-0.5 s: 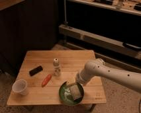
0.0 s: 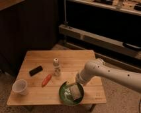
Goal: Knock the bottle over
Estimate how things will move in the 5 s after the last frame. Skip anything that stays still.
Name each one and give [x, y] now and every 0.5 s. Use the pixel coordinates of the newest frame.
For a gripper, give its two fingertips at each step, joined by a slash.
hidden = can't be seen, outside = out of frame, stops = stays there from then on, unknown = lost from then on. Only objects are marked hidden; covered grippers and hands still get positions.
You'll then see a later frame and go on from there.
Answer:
robot's right gripper: [81, 84]/[67, 85] [81, 84]/[67, 85] [81, 84]/[67, 85] [81, 84]/[67, 85] [81, 83]/[67, 83] [80, 81]/[66, 82] [80, 78]/[65, 79] [79, 73]/[65, 75] [78, 70]/[64, 72] [76, 66]/[65, 68] [74, 66]/[71, 67]

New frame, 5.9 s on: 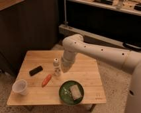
robot's right gripper: [64, 71]/[63, 72] [62, 72]/[61, 72] [61, 71]/[59, 72] [59, 71]/[58, 72] [58, 72]/[57, 72] [60, 70]/[55, 73] [65, 62]/[52, 69] [67, 60]/[54, 65] [66, 60]/[59, 62] [66, 59]/[65, 60] [62, 57]/[61, 57]

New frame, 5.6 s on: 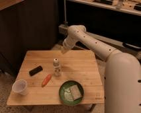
robot's right gripper: [63, 53]/[62, 53] [60, 56]/[59, 56] [56, 57]/[56, 57] [55, 59]/[54, 59] [52, 59]/[52, 59] [51, 58]/[50, 58] [53, 58]/[53, 58] [54, 58]/[53, 59] [54, 59]/[54, 59] [54, 59]/[54, 60] [55, 60]/[55, 61]

